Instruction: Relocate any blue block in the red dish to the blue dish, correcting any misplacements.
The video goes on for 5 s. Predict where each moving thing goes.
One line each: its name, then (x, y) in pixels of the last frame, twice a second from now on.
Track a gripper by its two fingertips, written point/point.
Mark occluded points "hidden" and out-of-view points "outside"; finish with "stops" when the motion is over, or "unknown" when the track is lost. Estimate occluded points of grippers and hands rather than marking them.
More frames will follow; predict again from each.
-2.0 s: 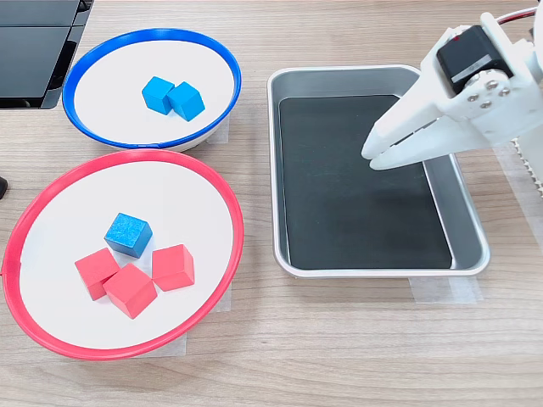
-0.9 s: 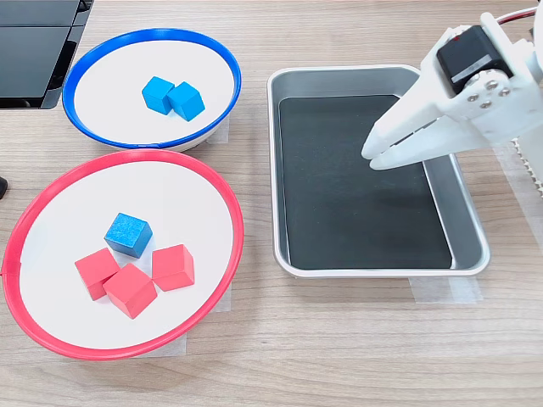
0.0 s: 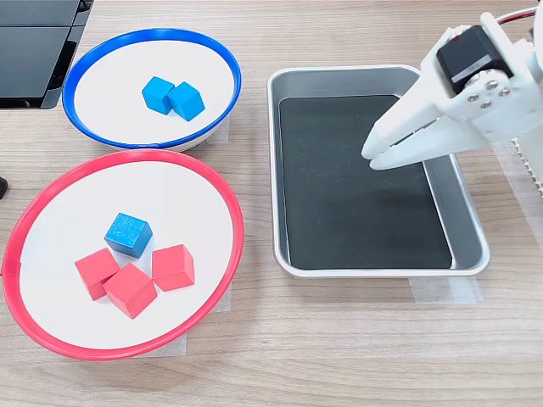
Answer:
gripper: (352, 184)/(352, 184) (352, 182)/(352, 182) (338, 173)/(338, 173) (289, 94)/(289, 94) (206, 105)/(206, 105) (166, 133)/(182, 132) (144, 161)/(177, 157) (158, 222)/(191, 208) (154, 241)/(185, 226) (142, 252)/(173, 237) (143, 272)/(172, 256)

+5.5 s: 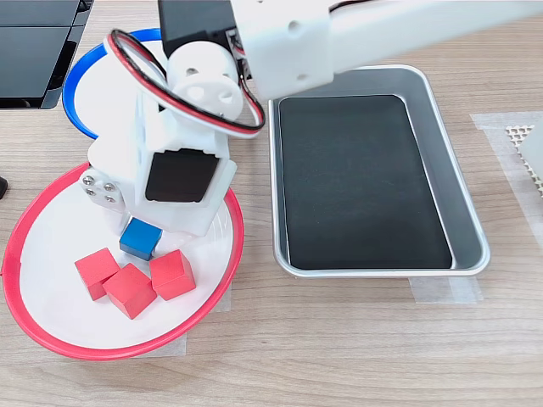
blue block: (141, 238) (128, 149) (115, 59) (150, 15) (156, 46) (152, 81) (156, 102) (157, 112) (154, 115) stops
gripper: (147, 273)/(155, 268) (135, 272)/(136, 271) (78, 164)/(80, 163) (153, 64)/(155, 64) (158, 95)/(159, 95) (141, 131)/(142, 131) (154, 139)/(155, 139) (167, 146)/(183, 140) (149, 113)/(149, 113) (287, 153)/(288, 153) (317, 157)/(317, 156)

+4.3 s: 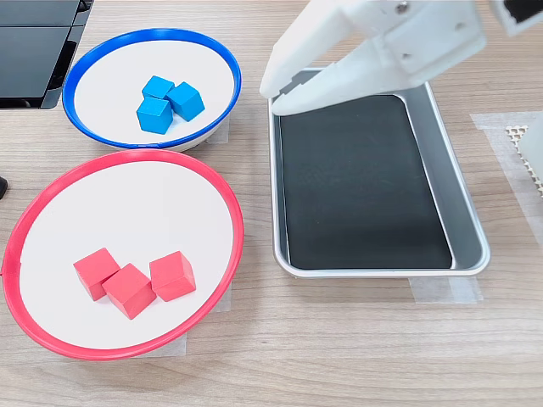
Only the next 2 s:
gripper: (249, 138)/(250, 138) (314, 160)/(314, 159) (326, 158)/(326, 158) (336, 165)/(336, 165) (338, 166)/(338, 166)

